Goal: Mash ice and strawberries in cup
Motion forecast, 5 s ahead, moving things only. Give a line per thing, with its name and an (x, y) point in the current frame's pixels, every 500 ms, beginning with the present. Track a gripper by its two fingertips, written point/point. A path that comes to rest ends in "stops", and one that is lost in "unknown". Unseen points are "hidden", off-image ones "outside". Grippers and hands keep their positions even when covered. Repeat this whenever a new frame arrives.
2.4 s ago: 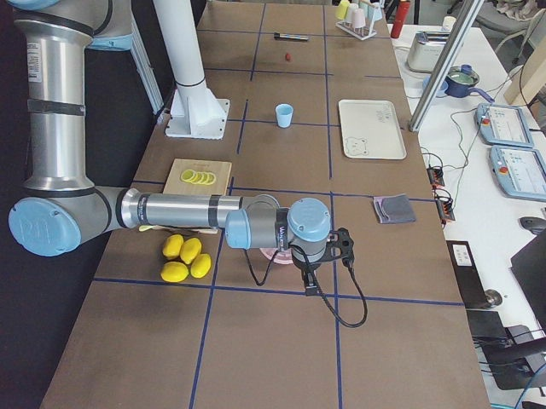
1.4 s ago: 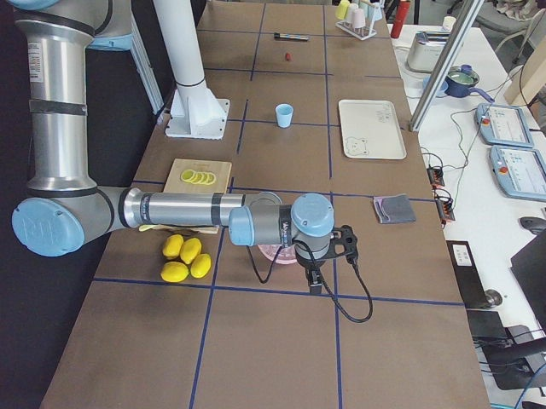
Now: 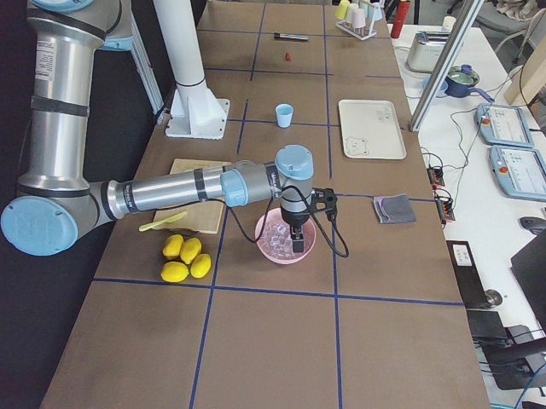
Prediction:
clear ice cube: (279, 248) (279, 248) (279, 248) (279, 248) (279, 248) (279, 248) (279, 248) (279, 248) (282, 241) (287, 228) (293, 214)
robot's right gripper: (295, 224)/(297, 250) (282, 224)/(285, 248) (278, 225)/(280, 245) (274, 228)/(275, 244) (272, 230)/(274, 245) (275, 232)/(277, 247) (275, 233)/(277, 247) (273, 235)/(276, 249) (274, 236)/(276, 247) (275, 233)/(277, 240) (278, 221)/(279, 228)

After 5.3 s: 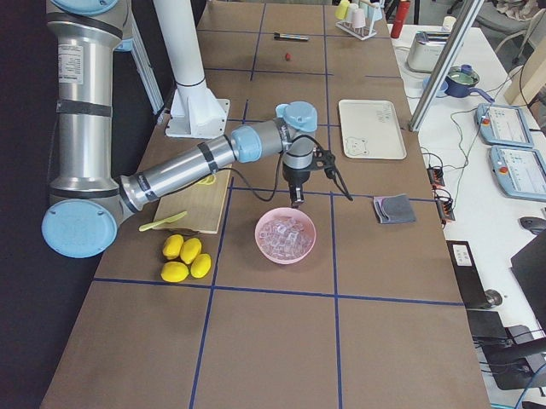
clear ice cube: (296, 205) (312, 159) (302, 128) (290, 106) (285, 107) (283, 107) (283, 107) hidden hidden hidden hidden
robot's right gripper: (292, 202)/(293, 208) (311, 155)/(313, 161) (303, 115)/(303, 120) (289, 103)/(289, 107) (286, 105)/(286, 108) (283, 105)/(283, 108) (283, 103)/(283, 107) (284, 100)/(283, 108) (286, 94)/(285, 107) (297, 94)/(295, 107) (300, 112)/(300, 128)

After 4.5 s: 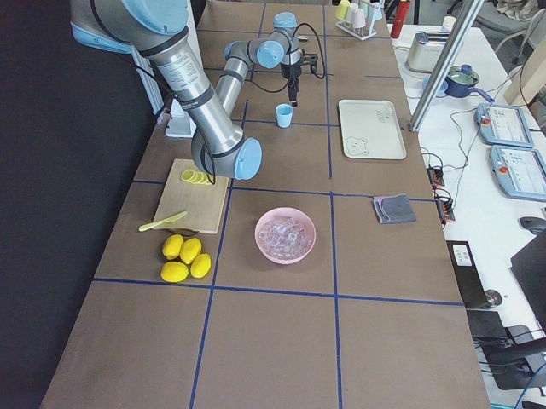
robot's right gripper: (296, 93)/(295, 106) (300, 110)/(300, 126) (298, 155)/(298, 175) (288, 198)/(288, 220) (286, 213)/(282, 235) (283, 214)/(279, 236) (279, 215)/(276, 236) (285, 218)/(282, 236) (284, 219)/(281, 235) (282, 221)/(279, 237) (282, 223)/(279, 236)

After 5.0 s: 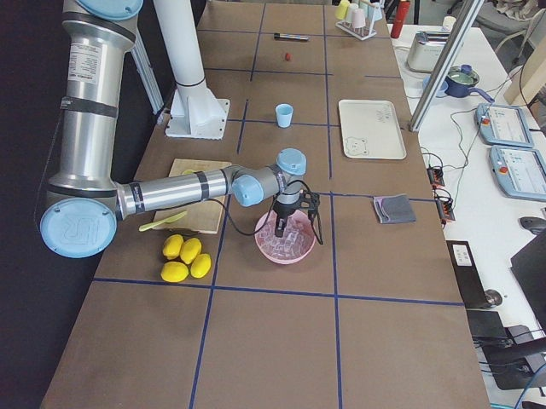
clear ice cube: (279, 236) (283, 212) (287, 188) (291, 164) (294, 126) (292, 108) (286, 108) (281, 108) hidden hidden hidden
robot's right gripper: (282, 223)/(279, 236) (283, 224)/(281, 231) (279, 202)/(278, 209) (292, 160)/(292, 167) (298, 115)/(298, 120) (290, 99)/(290, 103) (284, 102)/(283, 106) (281, 104)/(281, 108) (282, 103)/(281, 109) (286, 94)/(285, 106) (299, 101)/(297, 116)

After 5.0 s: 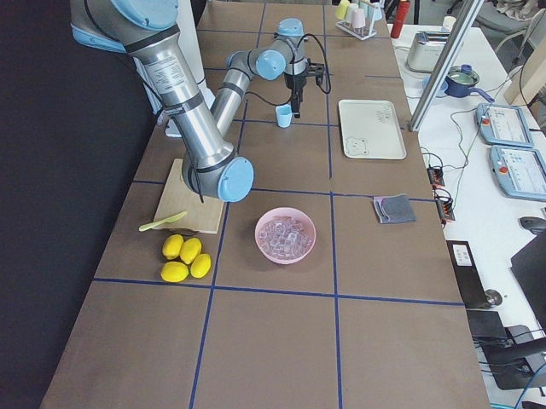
robot's right gripper: (300, 102)/(297, 117) (303, 122)/(300, 140) (306, 164)/(303, 185) (307, 197)/(301, 218) (306, 212)/(301, 234) (296, 221)/(292, 241) (294, 228)/(291, 244) (294, 230)/(291, 244) (293, 230)/(290, 244) (293, 232)/(290, 244) (293, 233)/(292, 238)

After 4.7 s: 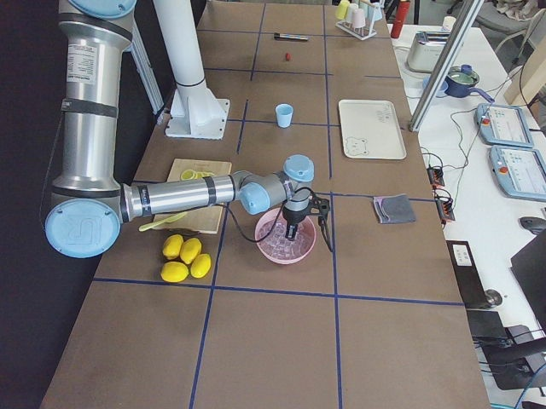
clear ice cube: (290, 239) (292, 225) (292, 198) (291, 162) (290, 128) (286, 118) (282, 109) (282, 105) (282, 106) hidden hidden
robot's right gripper: (292, 234)/(291, 240) (294, 226)/(293, 231) (303, 191)/(303, 196) (306, 151)/(307, 155) (289, 122)/(288, 126) (279, 108)/(279, 112) (280, 104)/(280, 107) (283, 103)/(282, 106) (283, 103)/(283, 106) (283, 101)/(283, 107) (284, 94)/(282, 106)

